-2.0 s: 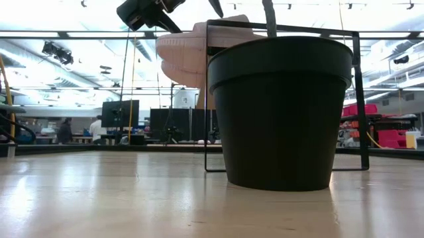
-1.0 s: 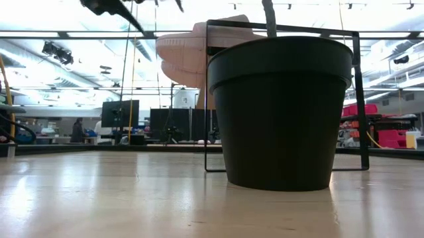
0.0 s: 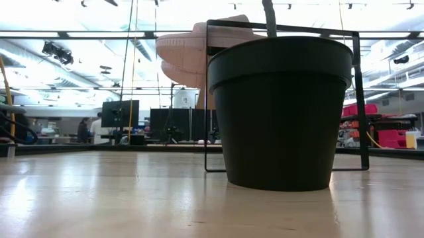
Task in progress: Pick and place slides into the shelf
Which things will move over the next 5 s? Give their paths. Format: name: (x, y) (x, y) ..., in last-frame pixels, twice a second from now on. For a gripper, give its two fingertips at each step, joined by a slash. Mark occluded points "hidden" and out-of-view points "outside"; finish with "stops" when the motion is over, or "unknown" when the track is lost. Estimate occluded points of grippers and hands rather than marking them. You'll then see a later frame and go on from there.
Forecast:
robot's left gripper: (117, 5)/outside outside (158, 17)/(158, 17) (134, 2)/(134, 2) (106, 7)/(106, 7) (112, 23)/(112, 23) (106, 15)/(106, 15) (108, 21)/(108, 21) (109, 28)/(108, 28) stops
robot's right gripper: outside outside outside outside outside outside outside outside outside outside (339, 28)/(339, 32)

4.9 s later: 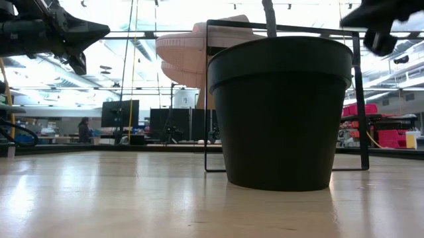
robot's right gripper: (341, 19)/(340, 23) (341, 66)/(340, 69) (346, 28)/(345, 29) (353, 11)/(351, 12) (358, 21)/(357, 22) (346, 25)/(345, 26) (341, 40)/(341, 41) (339, 54)/(338, 56) stops

